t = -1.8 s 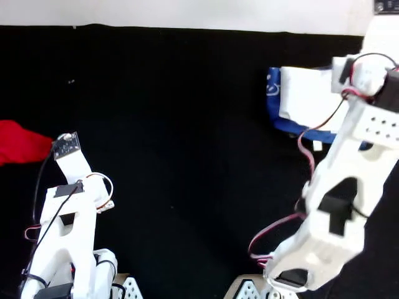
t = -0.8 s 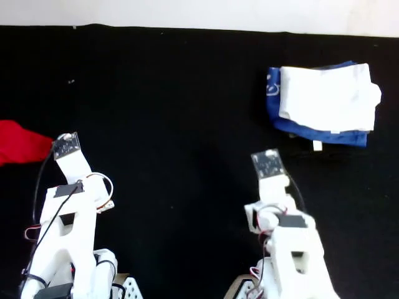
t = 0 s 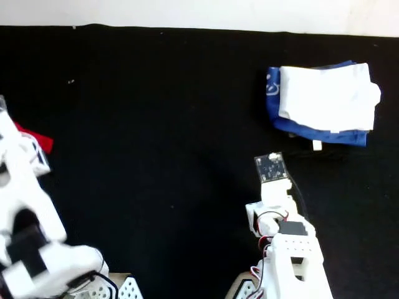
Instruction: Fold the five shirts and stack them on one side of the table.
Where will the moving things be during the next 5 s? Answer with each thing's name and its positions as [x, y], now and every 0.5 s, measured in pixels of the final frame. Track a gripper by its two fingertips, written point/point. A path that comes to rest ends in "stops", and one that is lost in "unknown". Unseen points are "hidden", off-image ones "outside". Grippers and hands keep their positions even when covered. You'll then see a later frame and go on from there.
red T-shirt: [14, 143] [14, 143] [14, 143] [34, 131] [178, 125] [169, 143] [160, 161] [153, 176] stops
left gripper: [49, 156]/[26, 163] [46, 146]/[27, 152] [48, 143]/[43, 145] [90, 87]/[85, 88] [122, 38]/[115, 37] [100, 93]/[94, 93] [79, 147]/[73, 149] [61, 191]/[56, 193] stops
right gripper: [264, 211]/[270, 210] [264, 211]/[270, 210] [264, 211]/[270, 210] [264, 211]/[270, 210] [264, 211]/[270, 210] [244, 183]/[255, 180] [223, 156]/[241, 149] [204, 134]/[225, 126] [188, 137]/[205, 130] [188, 130]/[196, 126] [192, 114]/[197, 112]

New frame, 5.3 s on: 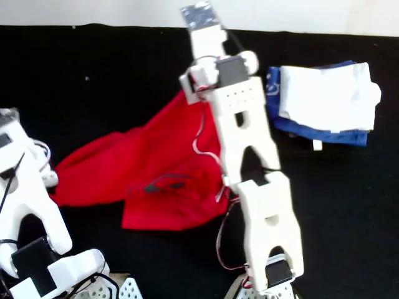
red T-shirt: [160, 166] [171, 163] [173, 167] [175, 167] [175, 168] [174, 172] [166, 180] [163, 182] [164, 181] [165, 178] [163, 133]
left gripper: [56, 188]/[47, 191] [54, 152]/[22, 164] [100, 179]/[67, 190] [91, 213]/[66, 218] [101, 195]/[73, 203] [111, 190]/[81, 199] [104, 210]/[74, 218] [97, 200]/[66, 206] [117, 200]/[88, 205] [102, 181]/[96, 183] [89, 98]/[84, 100]
right gripper: [203, 95]/[208, 94] [226, 91]/[232, 90] [227, 109]/[233, 108] [237, 104]/[243, 103] [238, 109]/[243, 108] [238, 113]/[244, 111] [238, 113]/[244, 111] [238, 113]/[244, 111] [239, 113]/[245, 111] [244, 126]/[249, 125] [261, 69]/[267, 69]

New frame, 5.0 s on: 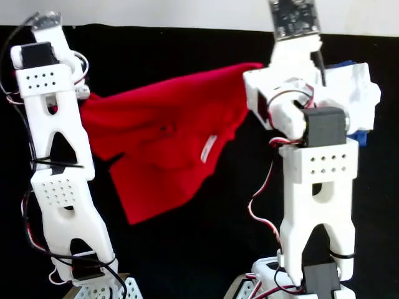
red T-shirt: [163, 133] [162, 143] [161, 144] [160, 145] [159, 143] [158, 144] [156, 143] [154, 142] stops
left gripper: [89, 98]/[84, 100] [103, 118]/[77, 123] [127, 149]/[100, 150] [146, 174]/[119, 173] [137, 168]/[129, 167] [136, 168]/[116, 167] [129, 164]/[116, 163] [122, 159]/[110, 158] [116, 151]/[101, 151] [112, 144]/[103, 144] [107, 134]/[102, 135]
right gripper: [261, 69]/[267, 69] [257, 82]/[264, 81] [257, 84]/[263, 82] [257, 85]/[263, 84] [257, 85]/[263, 84] [257, 85]/[263, 84] [257, 86]/[263, 85] [257, 87]/[263, 85] [257, 87]/[263, 85] [257, 87]/[263, 86] [260, 84]/[266, 83]

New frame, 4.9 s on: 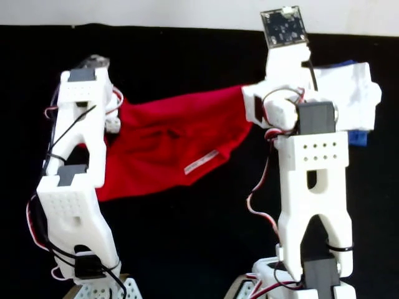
red T-shirt: [153, 140] [157, 131] [190, 104] [187, 116] [200, 158] [195, 156] [180, 140] [177, 146] [178, 161] [181, 169] [184, 173]
left gripper: [112, 143]/[106, 143] [91, 102]/[85, 103] [56, 67]/[49, 69] [41, 71]/[34, 73] [23, 94]/[15, 95] [60, 95]/[53, 96] [73, 72]/[67, 74] [79, 85]/[74, 86] [85, 115]/[79, 116] [85, 153]/[77, 154] [90, 179]/[74, 180]
right gripper: [257, 87]/[263, 86] [271, 72]/[278, 71] [316, 17]/[329, 17] [344, 14]/[361, 16] [380, 90]/[392, 93] [305, 41]/[319, 41] [254, 19]/[263, 18] [239, 50]/[246, 49] [236, 91]/[242, 90] [247, 122]/[253, 121] [261, 176]/[268, 175]

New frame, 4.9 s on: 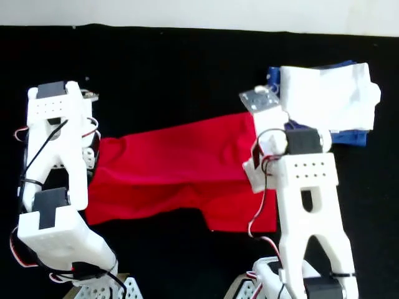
red T-shirt: [184, 173] [184, 174] [183, 173] [179, 164] [175, 156] [171, 149] stops
left gripper: [90, 179]/[74, 179] [93, 182]/[71, 183] [95, 181]/[69, 182] [89, 163]/[70, 164] [83, 144]/[71, 145] [78, 133]/[72, 135] [79, 153]/[73, 154] [92, 196]/[86, 197] stops
right gripper: [261, 176]/[267, 174] [261, 178]/[271, 176] [258, 175]/[270, 172] [246, 152]/[256, 149] [234, 128]/[242, 126] [225, 107]/[232, 105] [226, 95]/[238, 93] [228, 128]/[234, 126] [230, 168]/[235, 166] [215, 185]/[220, 182] [196, 192]/[200, 188]

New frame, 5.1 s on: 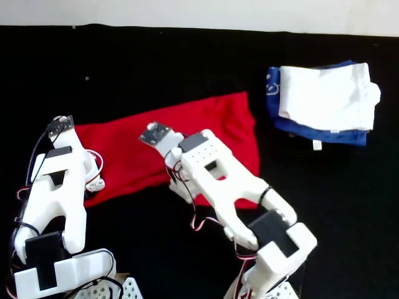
right gripper: [193, 192]/[198, 189] [194, 180]/[198, 177] [197, 177]/[202, 174] [204, 191]/[209, 188] [215, 198]/[220, 195] [231, 187]/[236, 185] [246, 177]/[251, 175] [259, 174]/[264, 173] [259, 178]/[264, 177] [237, 187]/[242, 185] [214, 204]/[219, 201]

